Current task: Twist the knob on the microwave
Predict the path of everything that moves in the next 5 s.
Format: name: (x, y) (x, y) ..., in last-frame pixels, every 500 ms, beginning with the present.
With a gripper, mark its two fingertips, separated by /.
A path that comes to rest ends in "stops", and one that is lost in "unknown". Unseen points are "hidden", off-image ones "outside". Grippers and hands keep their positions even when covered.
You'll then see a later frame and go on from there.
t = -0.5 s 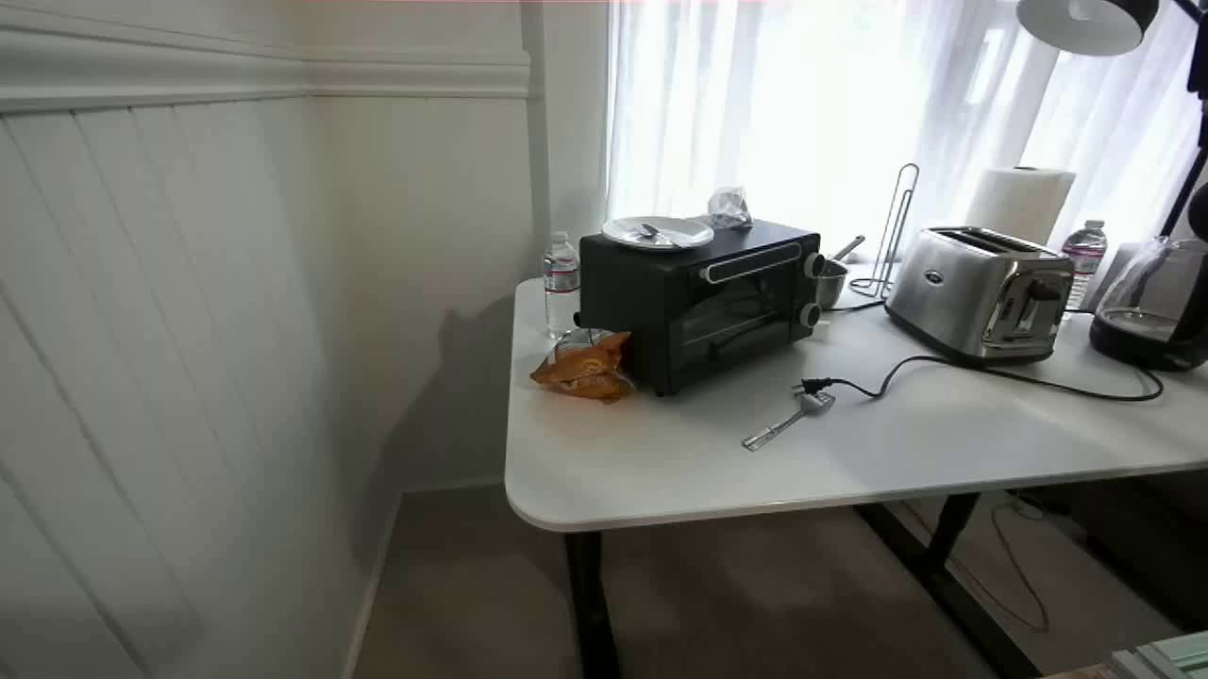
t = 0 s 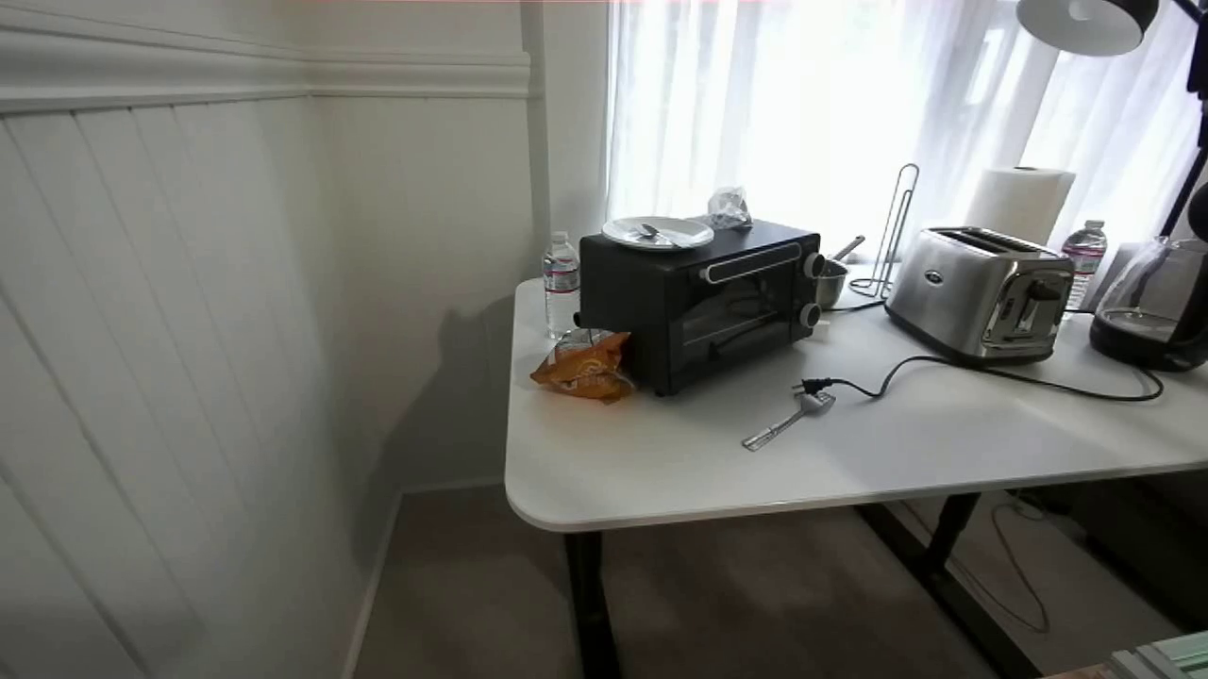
gripper: outside/(1203, 150) (1167, 170)/(1130, 175) (1038, 227)/(993, 234) (953, 274)/(907, 279) (903, 303)/(858, 306) (884, 307)/(839, 309) (882, 307)/(838, 309) (858, 307)/(818, 313) (834, 314)/(796, 321) (822, 310)/(793, 316) (823, 313)/(797, 319)

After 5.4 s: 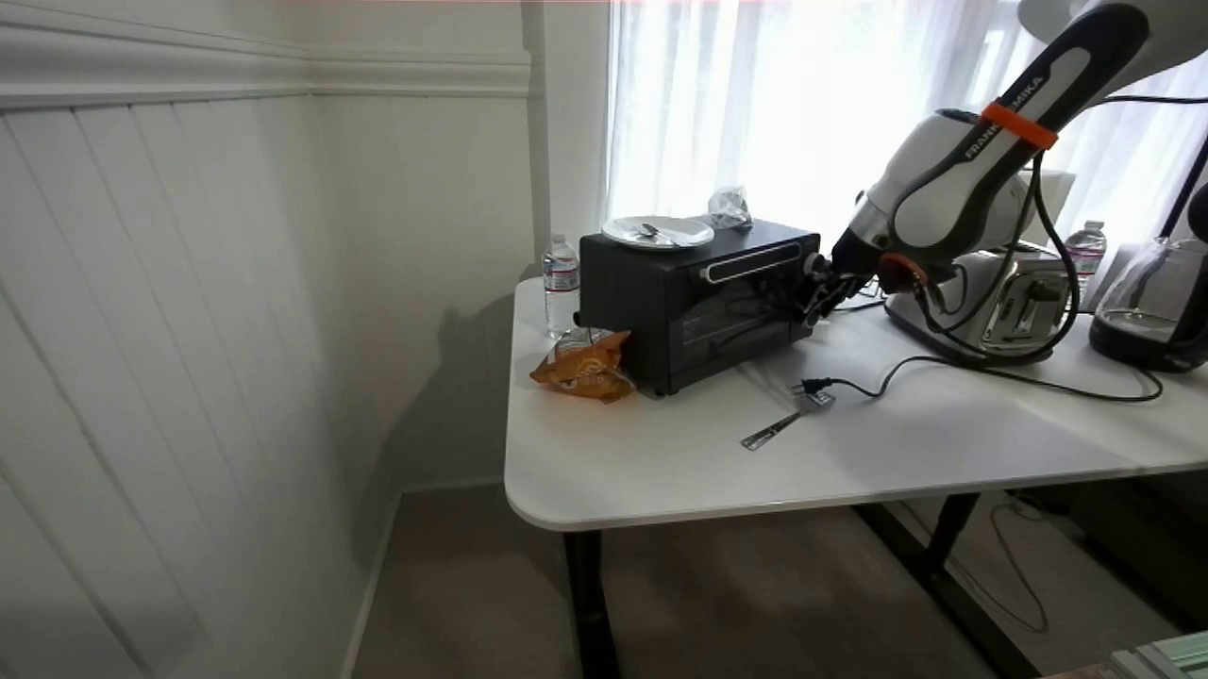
gripper: (819, 315)/(797, 321) (818, 316)/(802, 320) (819, 318)/(802, 319) (819, 322)/(803, 317) (819, 326)/(805, 315) (817, 330)/(807, 313) (815, 338)/(801, 312) (802, 339)/(783, 306) (819, 315)/(801, 295) (855, 258)/(837, 254) (910, 202)/(881, 214)

